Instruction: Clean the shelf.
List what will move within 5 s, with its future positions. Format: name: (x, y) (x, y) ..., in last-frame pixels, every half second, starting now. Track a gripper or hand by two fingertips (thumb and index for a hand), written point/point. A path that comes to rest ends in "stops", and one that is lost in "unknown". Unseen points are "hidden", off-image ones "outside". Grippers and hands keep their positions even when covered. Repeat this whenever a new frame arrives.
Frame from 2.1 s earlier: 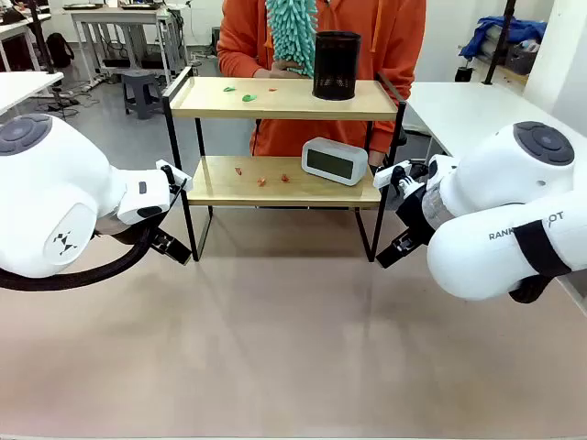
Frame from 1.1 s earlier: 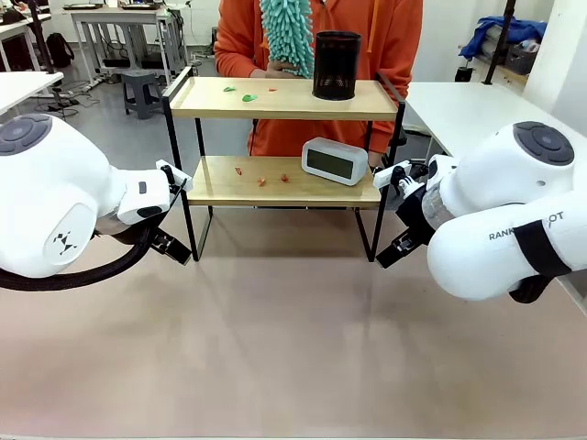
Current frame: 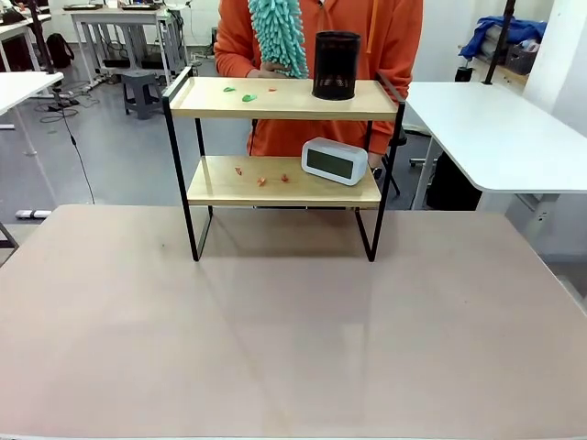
turquoise duster: (277, 27) (223, 35) (137, 67) (126, 84) (115, 90) (112, 88) (112, 88) (113, 87) (113, 86) (111, 83) (112, 80)
hand on the left: (271, 61)/(286, 67) (235, 56)/(252, 70) (180, 50)/(185, 68) (166, 59)/(172, 76) (159, 62)/(165, 80) (157, 61)/(163, 79) (156, 60)/(162, 79) (156, 60)/(162, 78) (155, 59)/(162, 77) (154, 58)/(161, 76) (154, 54)/(158, 74)
robot's left gripper: outside outside outside outside outside outside/(3, 106) outside/(22, 116) (51, 69)/(71, 125) (57, 69)/(73, 124) (68, 76)/(78, 109) (73, 80)/(80, 101)

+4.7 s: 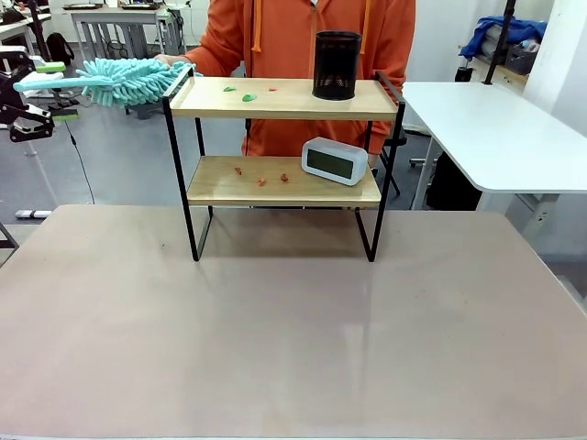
turquoise duster: (110, 82) (114, 79) (116, 75) (94, 80) (58, 120) (38, 156) (40, 159) (40, 159) (56, 187) (72, 216) (109, 239)
white digital clock: (334, 161) (334, 161) (334, 161) (334, 161) (334, 161) (334, 161) (334, 161) (327, 148) (310, 90) (292, 32) (287, 12)
hand on the left: (154, 57)/(160, 75) (153, 52)/(156, 74) (170, 102)/(154, 124) (209, 155)/(193, 172) (222, 169)/(215, 183) (218, 169)/(211, 184) (219, 167)/(212, 181) (227, 165)/(219, 181) (222, 166)/(215, 181) (217, 167)/(211, 182) (218, 170)/(211, 184)
hand on the right: (364, 170)/(368, 185) (364, 170)/(368, 185) (361, 170)/(365, 185) (351, 170)/(354, 185) (343, 167)/(345, 182) (339, 152)/(343, 164) (311, 124)/(318, 130) (318, 131)/(316, 145) (308, 77)/(298, 84) (298, 23)/(280, 24) (295, 2)/(274, 1)
robot's left gripper: (76, 90)/(78, 94) (77, 88)/(79, 93) (77, 88)/(79, 96) (59, 94)/(61, 101) outside outside outside outside outside outside outside

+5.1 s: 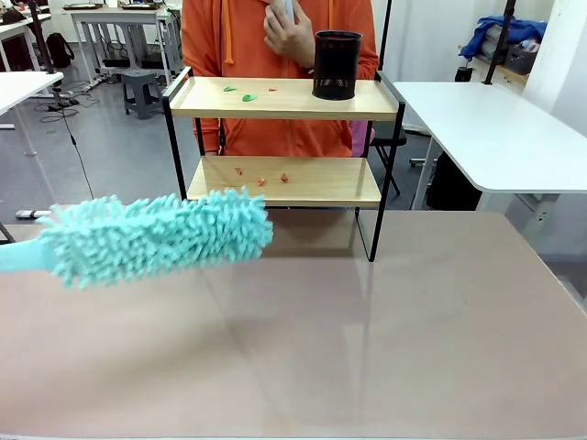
turquoise duster: (119, 243) (124, 236) (142, 183) (154, 179) (167, 175) (176, 167) (187, 169) (186, 178) (196, 191) (206, 211) (207, 238)
white digital clock: (287, 13) (301, 9) (325, 9) (337, 11) (337, 11) (337, 11) (340, 11) (343, 12) (350, 13) (351, 13) (345, 13)
orange paper scrap: (261, 181) (261, 181) hidden hidden (261, 181) (261, 181) (261, 181) (261, 181) (265, 185) (275, 192) hidden
crumpled red paper scrap: (284, 178) (284, 178) (284, 178) (284, 178) (284, 178) (284, 178) (284, 178) (284, 178) (284, 178) (298, 183) (314, 188)
hand on the left: (218, 171)/(211, 185) (223, 171)/(216, 185) (240, 167)/(233, 181) (249, 163)/(242, 179) (249, 163)/(242, 179) (251, 163)/(244, 179) (253, 163)/(245, 179) (256, 163)/(249, 179) (264, 163)/(256, 178) (265, 163)/(257, 178) (259, 163)/(251, 179)
hand on the right: (295, 2)/(274, 1) (309, 2)/(288, 0) (336, 0)/(316, 0) (349, 0)/(327, 0) (348, 0)/(327, 0) (348, 0)/(327, 0) (351, 0)/(330, 0) (353, 0)/(333, 0) (360, 0)/(340, 0) (362, 0)/(341, 0) (355, 0)/(335, 0)
robot's left gripper: outside outside (48, 223)/(47, 222) (89, 211)/(86, 209) (118, 206)/(113, 205) (141, 197)/(135, 196) (156, 203)/(150, 202) (156, 213)/(150, 212) (161, 228)/(155, 226) (172, 256)/(168, 254) (145, 333)/(145, 330)

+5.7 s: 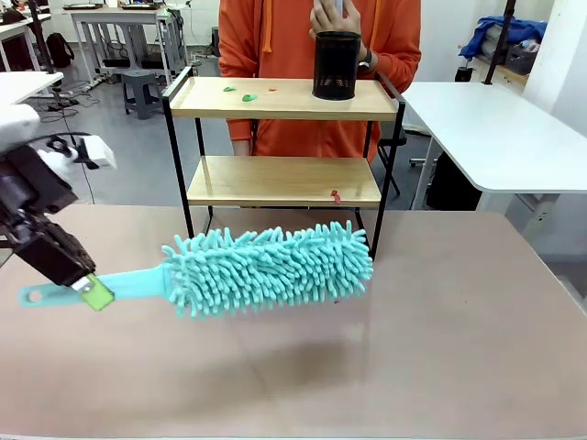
turquoise duster: (209, 276) (124, 269) (80, 224) (88, 232) (101, 233) (144, 244) (175, 219) (207, 195) (229, 180) (241, 185) (270, 213)
crumpled red paper scrap: (336, 196) (336, 196) (336, 196) (336, 196) (336, 196) (336, 196) (336, 196) (336, 196) (336, 196) (335, 208) (333, 269)
robot's left gripper: (106, 308)/(108, 306) outside outside outside outside (41, 279)/(42, 277) (119, 257)/(118, 255) (158, 217)/(155, 216) (182, 212)/(178, 212) (195, 210)/(192, 210) (212, 230)/(209, 229)

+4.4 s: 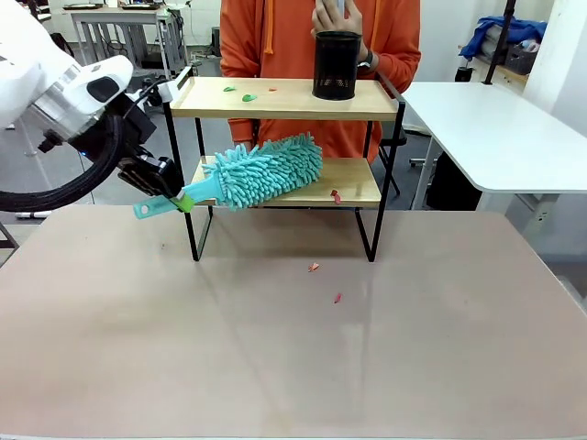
turquoise duster: (236, 180) (264, 207) (254, 220) (178, 262) (80, 151) (52, 123) (42, 125) (32, 126) stops
white digital clock: (338, 13) (339, 13) (339, 13) (338, 13) (337, 13) (336, 13) (335, 14) (334, 15) (325, 125) (323, 150) (324, 155)
black mesh pen holder: (336, 65) (336, 65) (336, 65) (336, 65) (336, 65) (336, 65) (336, 65) (336, 65) (336, 65) (333, 51) (329, 33)
crumpled red paper scrap: (336, 196) (333, 257) (333, 269) hidden (333, 269) stops
hand on the right: (349, 0)/(327, 0) (350, 0)/(329, 0) (350, 0)/(329, 0) (349, 0)/(328, 0) (348, 0)/(327, 0) (347, 1)/(325, 1) (346, 3)/(324, 1) (346, 5)/(323, 2) (325, 108)/(318, 116) (334, 87)/(327, 97) (349, 36)/(339, 43)
robot's left gripper: (191, 209)/(187, 209) (214, 222)/(211, 222) (177, 239)/(176, 238) (37, 270)/(45, 269) outside outside outside outside stops

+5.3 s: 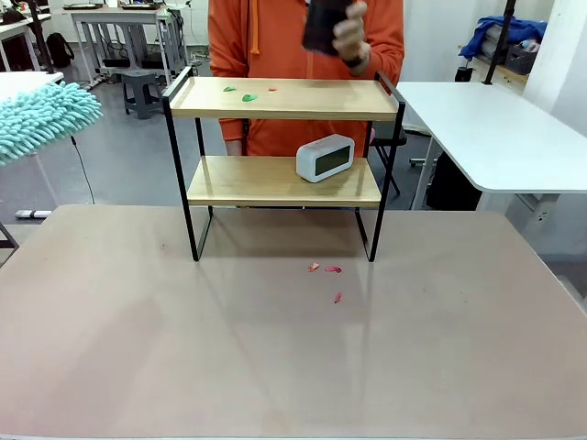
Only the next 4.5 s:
turquoise duster: (32, 126) (32, 116) (39, 25) (73, 11) (114, 22) (160, 40) (187, 66) (195, 75) (208, 106) (190, 123)
black mesh pen holder: (327, 22) (292, 3) (282, 6) (285, 4) (290, 1) (310, 1) (321, 1) (324, 1) (326, 1) (329, 1)
thin green paper scrap: (228, 89) (228, 89) (228, 89) (228, 89) (228, 89) (228, 89) hidden hidden (314, 207) (327, 247)
wide green paper scrap: (249, 97) (249, 97) (249, 97) (249, 97) (249, 97) (249, 97) (249, 97) (249, 97) (265, 220) (260, 282)
small pink paper scrap: (272, 90) (272, 90) (272, 90) (272, 90) (272, 90) (272, 90) (272, 90) (272, 90) hidden (377, 279)
hand on the left: (244, 164)/(237, 180) (230, 167)/(222, 182) (225, 171)/(218, 185) (228, 169)/(221, 184) (233, 167)/(226, 181) (251, 164)/(243, 179) (258, 162)/(251, 177) (261, 161)/(254, 176) stops
hand on the right: (359, 5)/(347, 11) (314, 0)/(289, 2) (299, 0)/(272, 1) (305, 0)/(278, 1) (315, 0)/(289, 0) (335, 0)/(310, 0) (346, 0)/(319, 0) (348, 0)/(321, 0) (351, 0)/(323, 0) (353, 0)/(326, 0)
robot's left gripper: outside outside outside (83, 24)/(82, 33) (82, 32)/(80, 41) (134, 57)/(133, 61) (162, 86)/(159, 92) (167, 96)/(163, 101) (159, 118)/(156, 125) (81, 118)/(82, 127)

